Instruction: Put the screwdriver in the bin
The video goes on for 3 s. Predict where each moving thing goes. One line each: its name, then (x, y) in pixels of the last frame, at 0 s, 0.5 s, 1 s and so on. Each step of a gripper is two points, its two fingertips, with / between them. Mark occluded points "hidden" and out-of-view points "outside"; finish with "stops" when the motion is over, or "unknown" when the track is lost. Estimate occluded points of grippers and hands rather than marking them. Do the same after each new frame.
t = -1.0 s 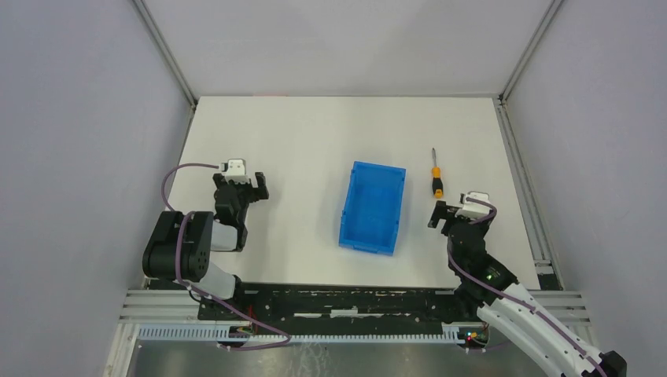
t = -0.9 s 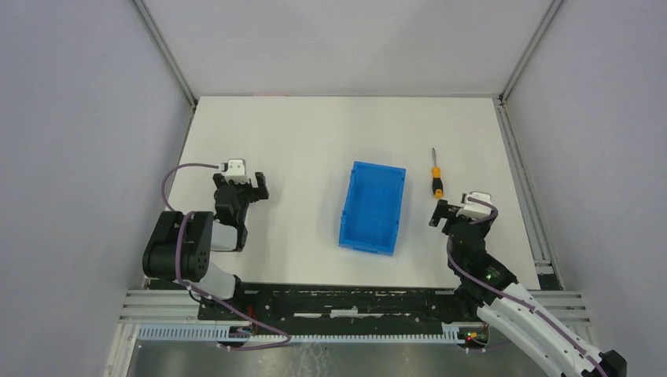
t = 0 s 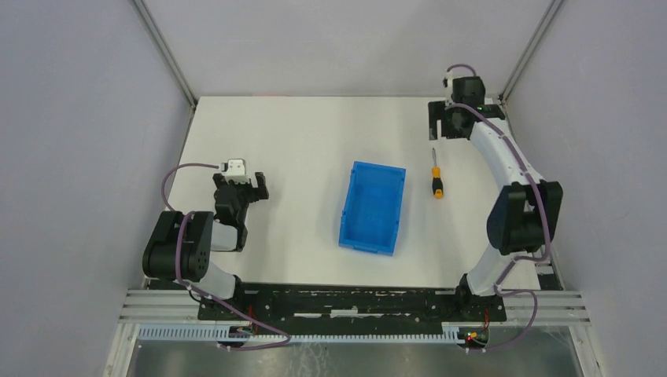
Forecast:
orange and black screwdriver: (437, 174) (438, 174) (458, 125) (369, 155) (370, 205) (367, 211) (367, 211)
right gripper: (432, 139)/(448, 137) (435, 178)/(443, 177) (454, 130)/(464, 129) (368, 166)/(378, 162) (368, 212)/(378, 208) (365, 209)/(377, 205) (372, 185)/(391, 184)

